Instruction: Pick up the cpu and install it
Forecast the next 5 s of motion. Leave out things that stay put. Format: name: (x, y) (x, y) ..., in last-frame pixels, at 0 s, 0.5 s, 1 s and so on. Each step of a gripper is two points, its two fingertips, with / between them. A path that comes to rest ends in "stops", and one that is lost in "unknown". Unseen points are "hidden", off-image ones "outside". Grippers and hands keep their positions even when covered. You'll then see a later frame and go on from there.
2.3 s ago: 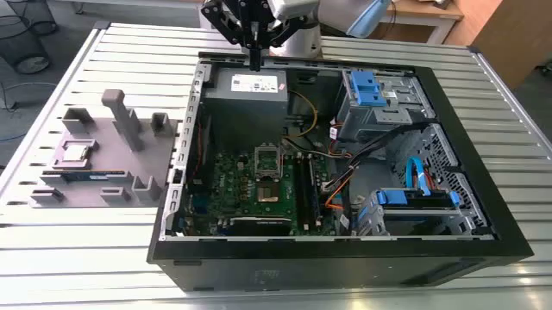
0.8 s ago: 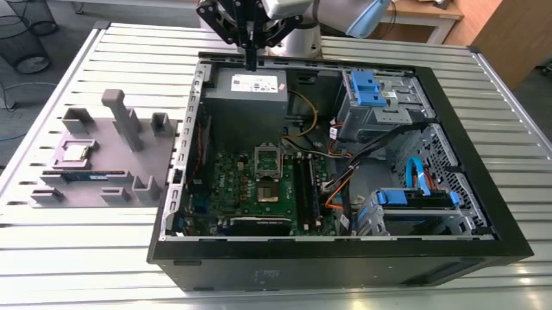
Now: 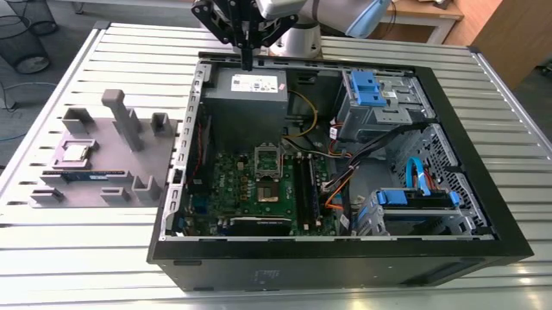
gripper: (248, 71)/(248, 71) (246, 71)/(245, 71) (243, 71)/(242, 71) (240, 71)/(240, 71) (238, 71)/(238, 71) (238, 71)/(238, 71) (237, 71)/(236, 71) (233, 71)/(232, 71) (228, 71)/(227, 71) (222, 71)/(222, 71) (217, 71)/(217, 71)

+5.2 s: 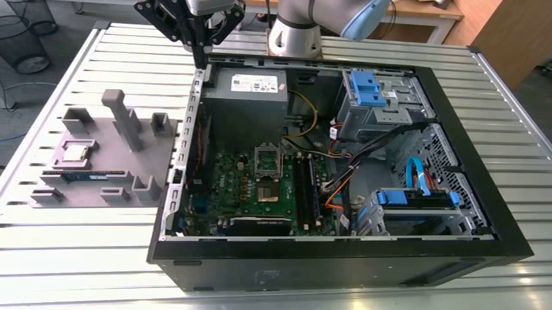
gripper: (204, 71)/(204, 71) (203, 71)/(203, 71) (201, 71)/(201, 71) (197, 71)/(197, 71) (193, 71)/(193, 71) (186, 71)/(185, 71) (176, 72)/(175, 72) (165, 72)/(165, 72) (155, 73)/(155, 73) (147, 73)/(146, 73) (141, 73)/(140, 73)

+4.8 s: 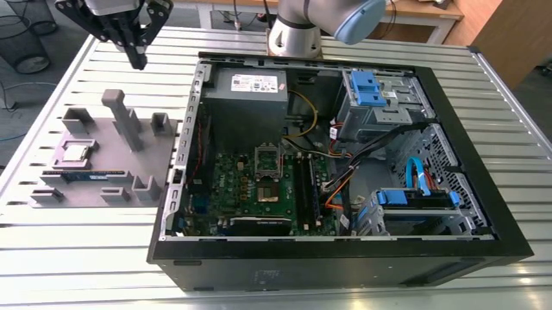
gripper: (143, 73)/(142, 73) (138, 73)/(138, 73) (133, 73)/(132, 73) (127, 73)/(127, 73) (121, 73)/(120, 73) (114, 74)/(114, 74) (110, 74)/(110, 74) (110, 74)/(110, 74) (109, 74)/(109, 74) (107, 74)/(106, 74) (104, 75)/(104, 75)

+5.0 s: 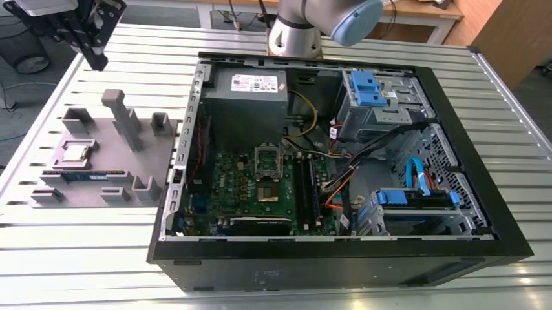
gripper: (104, 75)/(104, 75) (102, 79)/(102, 79) (97, 82)/(97, 82) (90, 85)/(90, 85) (86, 87)/(85, 87) (85, 88)/(85, 88) (85, 88)/(85, 88) (85, 88)/(85, 88) (84, 89)/(83, 89) (82, 92)/(81, 92) (78, 95)/(78, 95)

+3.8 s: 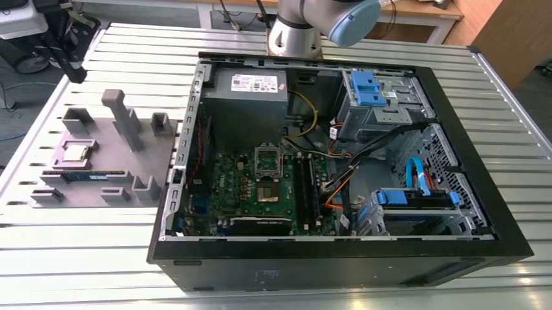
gripper: (84, 88)/(84, 88) (83, 90)/(82, 90) (80, 94)/(79, 94) (76, 98)/(76, 98) (73, 101)/(72, 101) (69, 104)/(69, 104) (67, 107)/(67, 107) (65, 110)/(65, 110) (65, 113)/(64, 113) stops

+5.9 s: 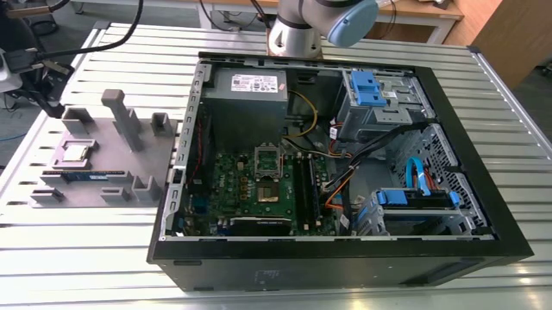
gripper: (66, 123)/(65, 123) (67, 127)/(66, 127) (67, 128)/(66, 128) (67, 128)/(67, 128) (67, 128)/(67, 128) (68, 130)/(67, 130) (70, 133)/(69, 133) (69, 134)/(68, 134) (69, 138)/(69, 138) stops

